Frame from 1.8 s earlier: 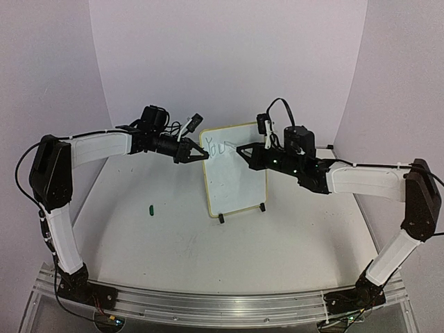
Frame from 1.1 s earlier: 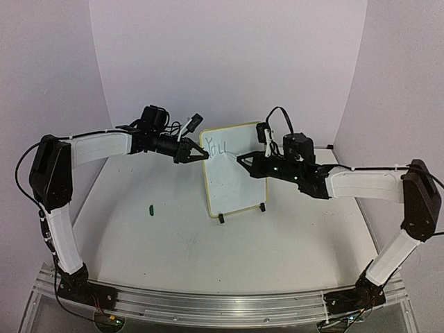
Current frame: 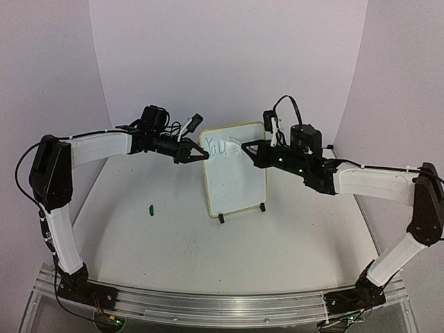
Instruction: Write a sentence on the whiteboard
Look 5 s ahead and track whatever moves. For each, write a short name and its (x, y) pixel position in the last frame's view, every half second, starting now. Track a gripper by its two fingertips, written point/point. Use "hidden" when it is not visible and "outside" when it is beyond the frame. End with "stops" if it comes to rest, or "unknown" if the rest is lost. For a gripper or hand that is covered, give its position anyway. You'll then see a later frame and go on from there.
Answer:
white marker pen: (242, 144) (242, 144) (243, 145) (244, 148) (246, 148) (246, 147) (247, 157) (248, 157) (248, 154) (248, 153) (251, 148)
right gripper: (241, 146)/(243, 144) (241, 146)/(242, 143) (241, 147)/(243, 144) (243, 150)/(244, 148) (244, 150)/(246, 147) (245, 149)/(246, 147) (246, 159)/(247, 157) (246, 159)/(248, 156) (246, 156)/(248, 153) (246, 156)/(248, 153) (250, 151)/(251, 148)

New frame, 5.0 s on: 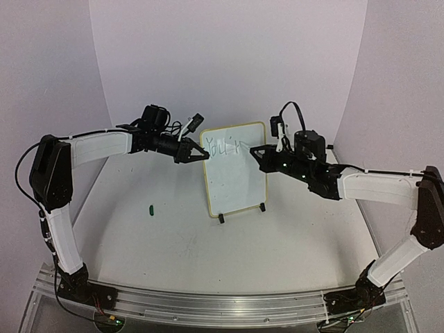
white marker pen: (251, 148) (254, 149) (253, 153) (255, 151) (255, 148) (252, 147) (252, 153) (253, 155) (256, 154) (261, 152) (266, 156)
right gripper: (250, 151)/(251, 148) (253, 152)/(254, 148) (252, 155)/(253, 152) (254, 153)/(255, 149) (253, 151)/(255, 147) (251, 150)/(252, 147) (251, 155)/(252, 152) (252, 157)/(253, 154) (255, 156)/(256, 153) (260, 154)/(261, 152) (265, 158)/(266, 155)

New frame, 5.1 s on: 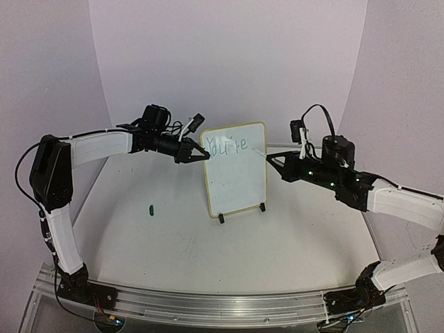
white marker pen: (266, 157) (251, 170) (227, 178) (223, 177) (221, 176) (223, 181) (221, 176) (221, 173) (222, 173) (224, 173) (224, 177)
right gripper: (266, 159)/(267, 155) (249, 173)/(251, 169) (225, 180)/(227, 177) (221, 179)/(223, 175) (220, 179)/(221, 175) (221, 184)/(222, 180) (220, 178)/(221, 175) (219, 175)/(219, 172) (220, 175)/(221, 172) (222, 176)/(224, 173) (223, 179)/(223, 176)

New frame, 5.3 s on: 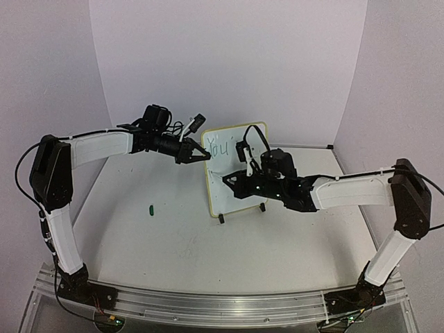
white marker pen: (223, 178) (224, 180) (224, 178) (225, 173) (228, 178) (228, 179) (229, 174) (231, 171) (233, 174) (234, 179) (233, 180)
right gripper: (222, 180)/(223, 177) (223, 183)/(224, 179) (222, 181)/(224, 177) (224, 176)/(225, 173) (227, 181)/(228, 177) (227, 182)/(228, 178) (227, 176)/(229, 173) (230, 173)/(231, 170) (232, 177)/(233, 173) (233, 182)/(233, 179) (231, 183)/(232, 179)

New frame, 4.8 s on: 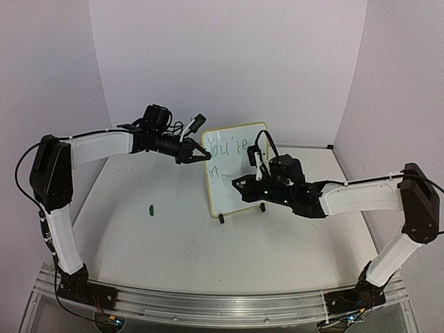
white marker pen: (233, 181) (232, 178) (231, 175) (230, 173) (231, 175) (233, 181) (236, 181) (237, 178) (239, 176) (239, 174) (239, 179)
right gripper: (232, 184)/(232, 180) (231, 181)/(231, 177) (229, 178)/(230, 175) (228, 175)/(230, 172) (229, 177)/(231, 175) (232, 183)/(233, 180) (235, 184)/(236, 180) (236, 180)/(237, 177) (237, 177)/(239, 174) (237, 175)/(239, 172) (237, 180)/(239, 177)

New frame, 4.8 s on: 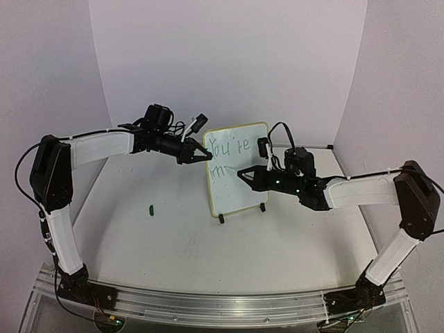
white marker pen: (238, 173) (240, 187) (240, 174) (239, 171) (240, 170) (241, 174) (239, 177) (244, 174) (247, 172) (243, 176) (246, 176)
right gripper: (237, 174)/(238, 171) (239, 189)/(239, 186) (239, 176)/(240, 172) (237, 173)/(239, 170) (239, 172)/(240, 170) (239, 176)/(241, 173) (238, 179)/(239, 176) (243, 176)/(244, 173) (245, 174)/(247, 170) (242, 178)/(243, 174) (246, 178)/(246, 175)

